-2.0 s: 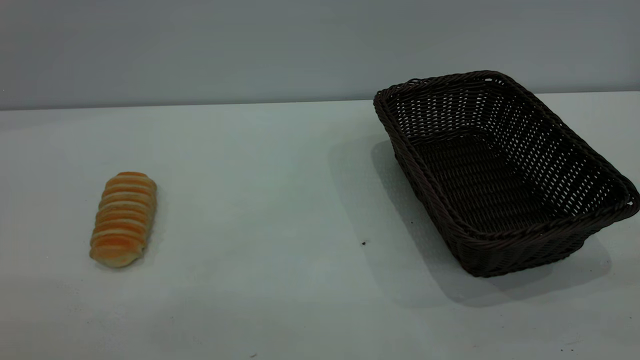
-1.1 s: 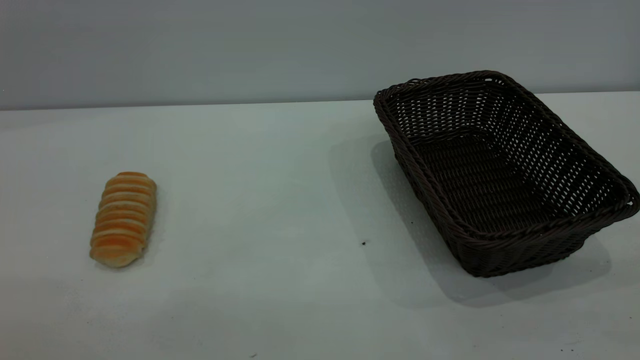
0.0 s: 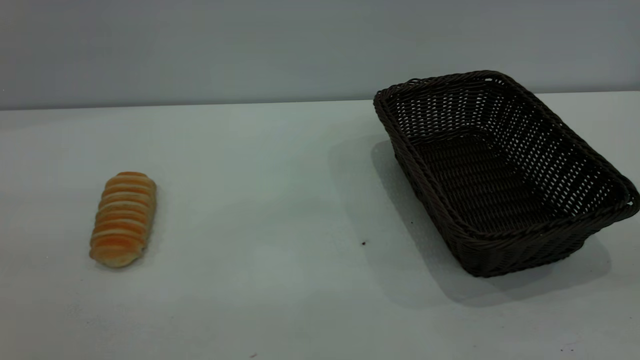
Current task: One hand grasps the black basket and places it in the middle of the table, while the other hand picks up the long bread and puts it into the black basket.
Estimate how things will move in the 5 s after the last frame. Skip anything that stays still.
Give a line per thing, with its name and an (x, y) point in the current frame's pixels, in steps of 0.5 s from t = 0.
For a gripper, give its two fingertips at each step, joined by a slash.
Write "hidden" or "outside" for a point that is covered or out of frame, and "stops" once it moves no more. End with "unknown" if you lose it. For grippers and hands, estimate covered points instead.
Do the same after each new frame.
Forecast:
black wicker basket: (502, 172) (502, 172) (502, 172) (502, 172) (495, 171) (433, 171) (353, 179) (347, 199) stops
robot's left gripper: outside outside outside outside outside outside outside outside (10, 189)/(60, 184) (75, 215)/(117, 212) (118, 231)/(148, 230)
robot's right gripper: outside (612, 119)/outside (508, 202)/(545, 252) (513, 214)/(541, 259) (535, 244)/(542, 256) (502, 213)/(508, 219) (456, 211)/(462, 213) (440, 181)/(452, 184) (472, 113)/(502, 113) outside outside

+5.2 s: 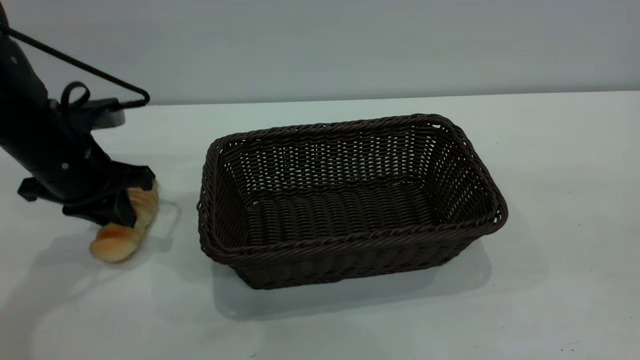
long striped bread: (126, 218) (166, 88) (220, 130) (275, 173) (329, 216) stops
robot's left gripper: (124, 223)/(130, 222) (165, 98)/(171, 101) (314, 193)/(319, 197) (294, 183)/(329, 210) outside outside outside outside outside outside outside

